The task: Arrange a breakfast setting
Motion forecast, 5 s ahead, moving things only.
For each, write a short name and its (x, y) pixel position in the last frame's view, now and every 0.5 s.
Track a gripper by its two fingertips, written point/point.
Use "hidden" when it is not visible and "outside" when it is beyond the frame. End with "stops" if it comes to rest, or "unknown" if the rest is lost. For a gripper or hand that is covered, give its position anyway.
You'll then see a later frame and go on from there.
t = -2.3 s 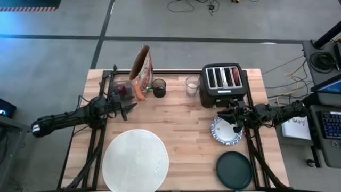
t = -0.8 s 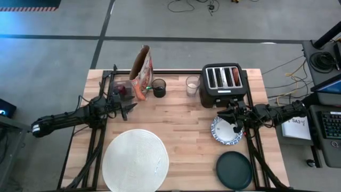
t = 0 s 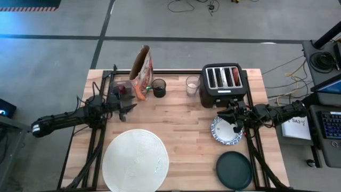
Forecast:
round white placemat: (135, 162) (135, 162) (135, 162) (135, 162) (135, 162) (135, 162) (135, 162) (137, 161) (148, 157) (160, 142) (161, 141)
robot's left gripper: (136, 97)/(137, 104) (136, 97)/(137, 102) (140, 95)/(142, 100) (148, 110)/(150, 115) (148, 128)/(151, 132) (144, 145)/(148, 151) (135, 160)/(139, 165) (134, 162)/(138, 167) (146, 154)/(150, 159) (158, 138)/(161, 144) (166, 127)/(169, 133)

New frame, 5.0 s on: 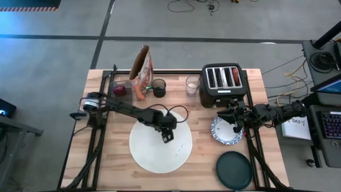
round white placemat: (161, 141) (161, 141) (167, 140) (174, 130) (173, 128) stops
robot's left gripper: (166, 127)/(169, 133) (153, 134)/(156, 139) (159, 133)/(162, 138) (164, 123)/(167, 128) (168, 119)/(171, 124) (184, 128)/(187, 134) (187, 140)/(189, 147) (170, 131)/(173, 139) (154, 125)/(158, 132) (164, 122)/(167, 130) (165, 124)/(167, 131)

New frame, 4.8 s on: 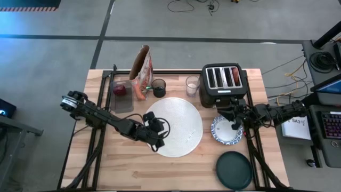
blue and white paper plate: (227, 129) (227, 129) (227, 129) (227, 129) (227, 129) (227, 129) (227, 129) (227, 129) (227, 129) (206, 127) (189, 126)
robot's left gripper: (165, 123)/(167, 130) (164, 123)/(167, 131) (162, 125)/(164, 132) (161, 127)/(163, 135) (160, 127)/(163, 135) (159, 130)/(161, 138) (157, 130)/(159, 137) (155, 130)/(158, 137) (156, 130)/(158, 137) (157, 131)/(160, 138) (157, 132)/(160, 140)
robot's right gripper: (216, 112)/(216, 111) (219, 109)/(218, 108) (218, 109)/(218, 108) (220, 109)/(220, 108) (218, 121)/(219, 120) (215, 131)/(217, 129) (211, 134)/(215, 131) (214, 135)/(217, 133) (215, 135)/(216, 134) (206, 137)/(206, 136) (196, 139)/(195, 138)

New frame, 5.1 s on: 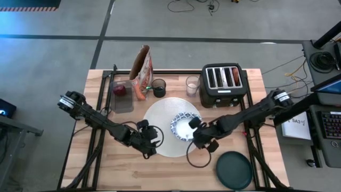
robot's left gripper: (157, 133)/(160, 140) (157, 133)/(160, 141) (157, 133)/(160, 141) (157, 133)/(160, 140) (157, 133)/(160, 140) (157, 132)/(160, 140) (157, 132)/(160, 140) (157, 132)/(160, 140) (157, 135)/(159, 143) (158, 139)/(159, 147) (155, 145)/(155, 153)
robot's right gripper: (195, 138)/(195, 137) (198, 138)/(198, 137) (198, 141)/(198, 140) (197, 139)/(196, 138) (196, 139)/(195, 138) (195, 138)/(194, 136) (195, 138)/(194, 136) (194, 140)/(192, 135) (197, 151)/(197, 146) (207, 162)/(210, 159) (214, 170)/(218, 168)

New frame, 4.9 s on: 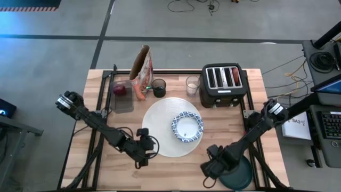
dark green plate: (234, 170) (235, 166) (234, 163) (230, 163) (224, 167) (202, 168) (178, 160) (161, 148) (155, 134) (156, 129) (157, 124)
robot's left gripper: (155, 144)/(155, 152) (154, 146)/(154, 155) (154, 146)/(154, 154) (154, 145)/(154, 153) (155, 143)/(156, 151) (154, 144)/(154, 153) (150, 146)/(151, 154) (144, 150)/(146, 158) (142, 148)/(145, 155) (142, 146)/(145, 154) (142, 145)/(145, 152)
robot's right gripper: (213, 169)/(217, 167) (216, 171)/(220, 169) (218, 174)/(220, 172) (218, 177)/(218, 177) (217, 183)/(217, 183) (206, 190)/(206, 190) (188, 175)/(188, 175) (171, 160)/(171, 160) (166, 148)/(166, 148) (165, 141)/(165, 141) (165, 137)/(165, 137)

